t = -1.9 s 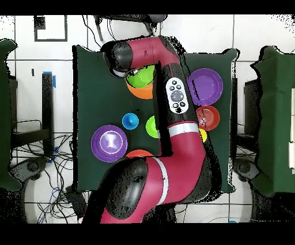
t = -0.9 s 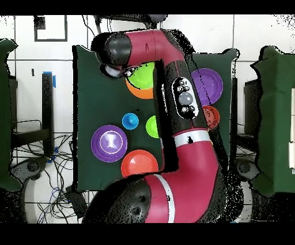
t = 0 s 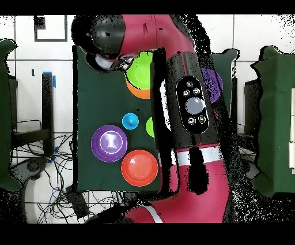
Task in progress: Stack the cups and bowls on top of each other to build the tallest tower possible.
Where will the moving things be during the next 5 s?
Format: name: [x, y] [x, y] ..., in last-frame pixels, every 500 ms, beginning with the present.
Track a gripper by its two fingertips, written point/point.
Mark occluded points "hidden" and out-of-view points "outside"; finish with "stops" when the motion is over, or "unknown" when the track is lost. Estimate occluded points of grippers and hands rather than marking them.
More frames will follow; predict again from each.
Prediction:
purple bowl: [109, 143] [109, 143] [109, 143] [109, 143] [109, 143] [109, 143] [109, 143] [110, 144] [110, 147] [110, 150] [113, 151]
large red bowl: [139, 168] [139, 168] [139, 168] [139, 168] hidden hidden [139, 168] [140, 168] [140, 169] [142, 170] [144, 171]
gripper: [113, 59]/[123, 66] [113, 65]/[123, 71] [110, 82]/[119, 87] [107, 98]/[116, 102] [103, 110]/[112, 113] [101, 116]/[109, 120] [103, 118]/[111, 122] [106, 125]/[113, 129] [103, 130]/[110, 135] [105, 131]/[112, 136] [107, 135]/[109, 137]

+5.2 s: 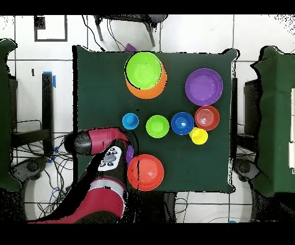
purple bowl: [115, 152] [115, 147] [114, 140] [107, 133] [100, 125] [96, 111] [98, 99] [101, 91] [103, 84] [107, 76] [109, 69]
gripper: [107, 136]/[109, 137] [109, 136]/[109, 136] [104, 128]/[104, 128] [96, 122]/[96, 122] [87, 113]/[87, 113] [82, 98]/[82, 98] [83, 83]/[83, 83] [89, 76]/[89, 76] [89, 68]/[89, 68] [94, 59]/[94, 59] [97, 51]/[97, 51]

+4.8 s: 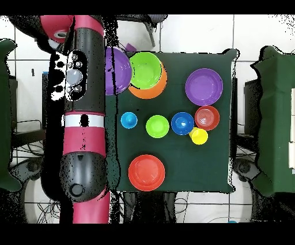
purple bowl: [109, 71] [110, 66] [112, 65] [112, 61] [118, 58] [123, 56] [128, 53] [133, 51] [134, 51] [139, 50] [146, 54]
gripper: [96, 53]/[96, 53] [97, 51]/[97, 51] [97, 50]/[97, 50] [98, 45]/[98, 45] [103, 41]/[103, 41] [109, 40]/[109, 40] [113, 37]/[113, 37] [118, 36]/[118, 36] [119, 35]/[119, 35] [125, 34]/[125, 34] [133, 41]/[133, 41]

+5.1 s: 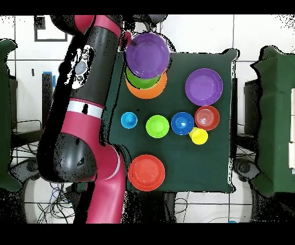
purple bowl: [147, 55] [149, 57] [146, 60] [145, 60] [145, 61] [146, 61] [146, 62] [145, 64] [144, 65] [145, 66] [146, 67]
gripper: [134, 43]/[134, 43] [134, 46]/[134, 46] [132, 46]/[132, 46] [130, 46]/[130, 46] [130, 48]/[130, 48] [132, 49]/[132, 49] [132, 50]/[132, 50] [131, 51]/[131, 51] [130, 53]/[130, 53] [130, 55]/[130, 55] [130, 55]/[136, 57]

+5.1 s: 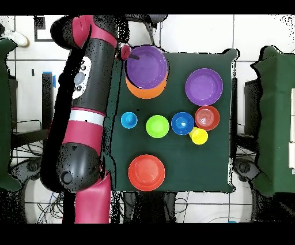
gripper: [130, 55]/[137, 57] [131, 57]/[137, 59] [127, 59]/[133, 60] [125, 59]/[132, 61] [124, 60]/[131, 62] [122, 59]/[129, 61] [122, 57]/[129, 60] [122, 57]/[129, 59] [118, 55]/[126, 59] [114, 54]/[122, 58] [117, 54]/[125, 58]

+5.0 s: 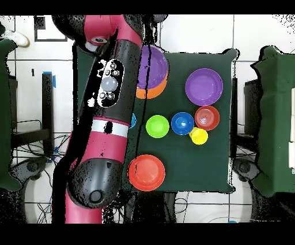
gripper: [118, 53]/[126, 58] [126, 53]/[134, 58] [131, 53]/[139, 59] [135, 59]/[143, 64] [140, 66]/[148, 71] [144, 68]/[152, 74] [142, 68]/[150, 74] [140, 69]/[148, 75] [139, 68]/[147, 74] stops

